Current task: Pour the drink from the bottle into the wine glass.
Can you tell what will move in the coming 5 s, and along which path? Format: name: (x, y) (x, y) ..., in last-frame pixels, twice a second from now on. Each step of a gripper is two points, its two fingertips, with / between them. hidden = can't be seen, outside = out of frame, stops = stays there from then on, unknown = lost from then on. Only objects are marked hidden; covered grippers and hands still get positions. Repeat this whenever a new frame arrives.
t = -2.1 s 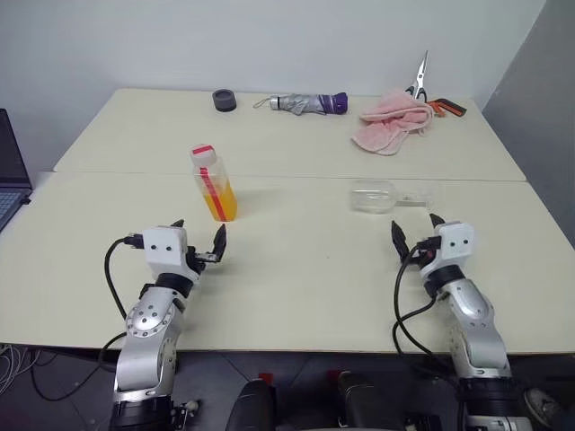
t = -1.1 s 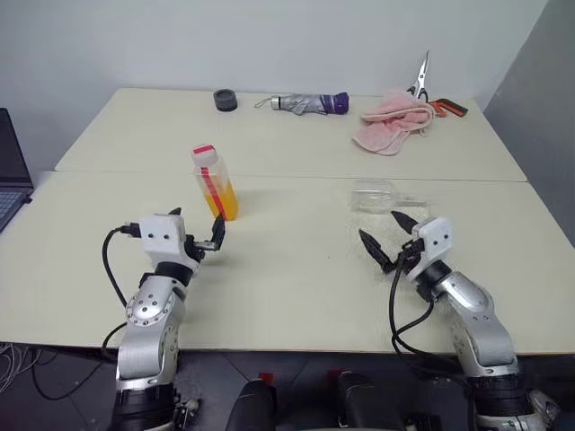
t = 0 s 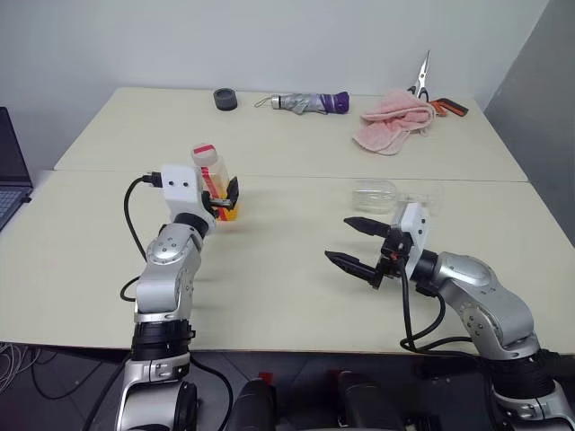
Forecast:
clear bottle of orange drink: (215, 185) (215, 185) (215, 185) (217, 186) (229, 190) (273, 207) (316, 224) (325, 229) (325, 230) (323, 235) (319, 232)
translucent bottle cap with red stripe: (203, 154) (203, 154) (203, 154) (207, 154) (221, 159) (271, 178) (318, 195) (329, 202) (329, 204) (328, 208) (323, 204)
left gripper: (193, 173)/(236, 177) (195, 167)/(239, 169) (196, 162)/(240, 164) (201, 162)/(237, 164) (216, 167)/(241, 170) (270, 183)/(291, 193) (323, 200)/(338, 218) (334, 207)/(346, 228) (335, 208)/(346, 230) (336, 212)/(345, 234) (333, 209)/(340, 232)
right gripper: (324, 251)/(343, 220) (321, 251)/(340, 219) (320, 250)/(339, 218) (318, 247)/(338, 214) (319, 243)/(339, 209) (334, 239)/(356, 206) (323, 223)/(346, 187) (308, 217)/(330, 182) (301, 213)/(320, 182) (305, 210)/(314, 189) (301, 208)/(314, 184)

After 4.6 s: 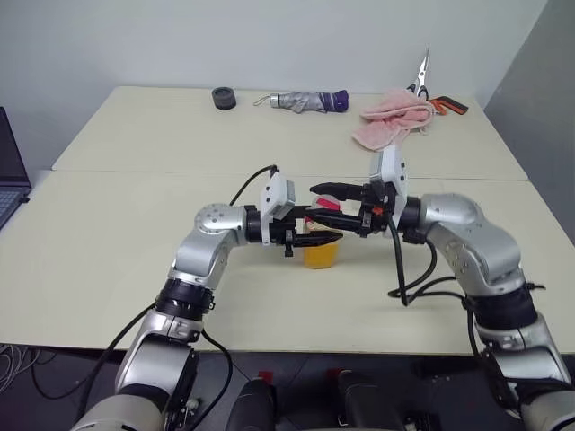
clear bottle of orange drink: (322, 234) (318, 231) (314, 227) (311, 225) (312, 226) (313, 225) (316, 223) (318, 222) (320, 224) (316, 226) (316, 226)
translucent bottle cap with red stripe: (326, 207) (322, 203) (317, 199) (314, 197) (315, 198) (317, 198) (320, 195) (323, 193) (325, 196) (321, 198) (321, 198)
left gripper: (336, 211)/(343, 235) (333, 208)/(339, 232) (329, 205)/(334, 228) (327, 204)/(331, 227) (326, 204)/(332, 228) (327, 203)/(334, 227) (329, 201)/(336, 224) (332, 200)/(340, 224) (334, 202)/(341, 226) (330, 204)/(336, 228) (330, 205)/(336, 229)
right gripper: (305, 212)/(310, 189) (300, 207)/(315, 183) (296, 202)/(320, 178) (294, 198)/(319, 178) (299, 201)/(312, 183) (308, 209)/(322, 179) (311, 205)/(337, 170) (298, 191)/(324, 171) (302, 201)/(311, 180) (306, 208)/(325, 173) (304, 203)/(332, 168)

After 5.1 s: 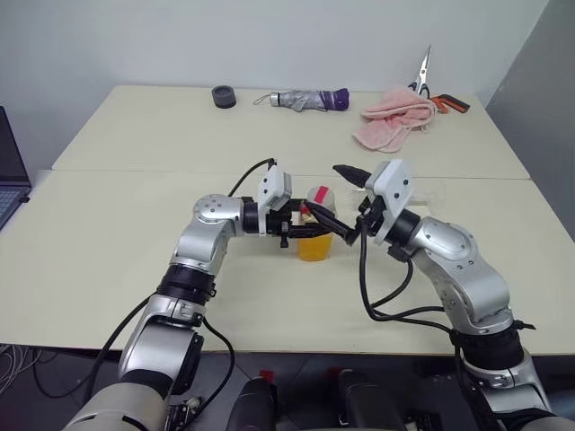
right gripper: (304, 201)/(332, 167) (309, 203)/(337, 169) (314, 202)/(342, 169) (322, 199)/(351, 167) (326, 198)/(355, 167) (328, 205)/(355, 173) (330, 217)/(354, 183) (326, 222)/(347, 185) (309, 213)/(329, 179) (298, 204)/(313, 177) (299, 195)/(310, 172)

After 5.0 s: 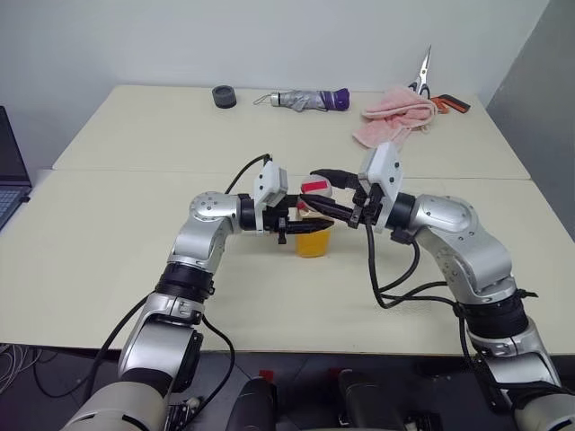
clear bottle of orange drink: (314, 223) (313, 223) (282, 210) (251, 197) (200, 183) (188, 180) stops
translucent bottle cap with red stripe: (316, 189) (378, 201) (402, 229) (425, 256) hidden hidden hidden hidden (425, 256) stops
clear wine glass: (392, 197) (392, 197) (392, 197) (392, 197) (392, 197) (392, 197) (392, 197) (392, 197) (392, 197) (388, 194) (306, 174)
left gripper: (327, 200)/(334, 223) (326, 201)/(332, 224) (287, 187)/(301, 206) (248, 173)/(269, 187) (191, 159)/(215, 167) (174, 171)/(208, 178) (195, 194)/(230, 208) (236, 219)/(265, 245) (264, 228)/(282, 263) (265, 231)/(281, 266) (226, 219)/(249, 249)
right gripper: (299, 195)/(310, 172) (363, 206)/(377, 189) (358, 224)/(375, 200) (352, 243)/(373, 212) (286, 234)/(306, 200) (278, 237)/(299, 202) (313, 235)/(335, 201) (369, 230)/(394, 196) (400, 213)/(410, 178) (400, 200)/(402, 182) (314, 190)/(320, 184)

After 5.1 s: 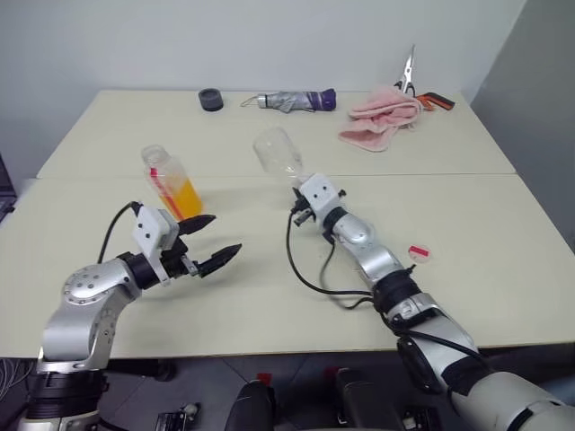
clear wine glass: (286, 169) (287, 173) (296, 182) stops
left gripper: (217, 216)/(242, 244) (210, 198)/(239, 226) (214, 185)/(242, 215) (215, 179)/(244, 210) (216, 175)/(244, 206) (211, 191)/(239, 219) (173, 214)/(209, 229) (151, 197)/(190, 206) (153, 182)/(191, 191) (158, 174)/(196, 184) (161, 163)/(199, 173)
right gripper: (293, 189)/(300, 184) (284, 195)/(293, 191) (287, 201)/(297, 198) (283, 215)/(303, 204) (289, 228)/(312, 211) (301, 251)/(322, 226) (309, 281)/(321, 243) (307, 274)/(321, 235) (304, 260)/(322, 218) (300, 255)/(319, 212) (299, 256)/(317, 213)

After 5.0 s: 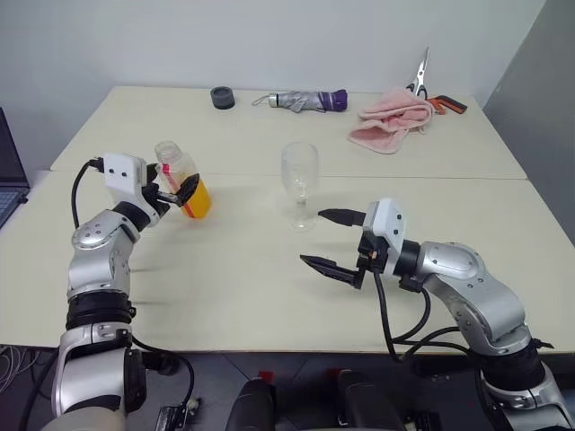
clear bottle of orange drink: (186, 180) (184, 177) (246, 155) (258, 133) (269, 123) (276, 120) (272, 112) (269, 104) (265, 101) (262, 99) (262, 92)
left gripper: (161, 163)/(199, 173) (168, 161)/(193, 168) (238, 141)/(261, 152) (258, 119)/(274, 139) (274, 106)/(282, 130) (286, 105)/(283, 127) (286, 98)/(280, 121) (285, 92)/(278, 115) (282, 88)/(275, 111) (279, 86)/(272, 109) (278, 79)/(271, 102)
right gripper: (299, 256)/(317, 213) (296, 255)/(314, 211) (304, 221)/(330, 181) (309, 208)/(337, 173) (319, 206)/(347, 172) (324, 206)/(351, 171) (325, 206)/(352, 171) (325, 206)/(352, 171) (326, 207)/(353, 173) stops

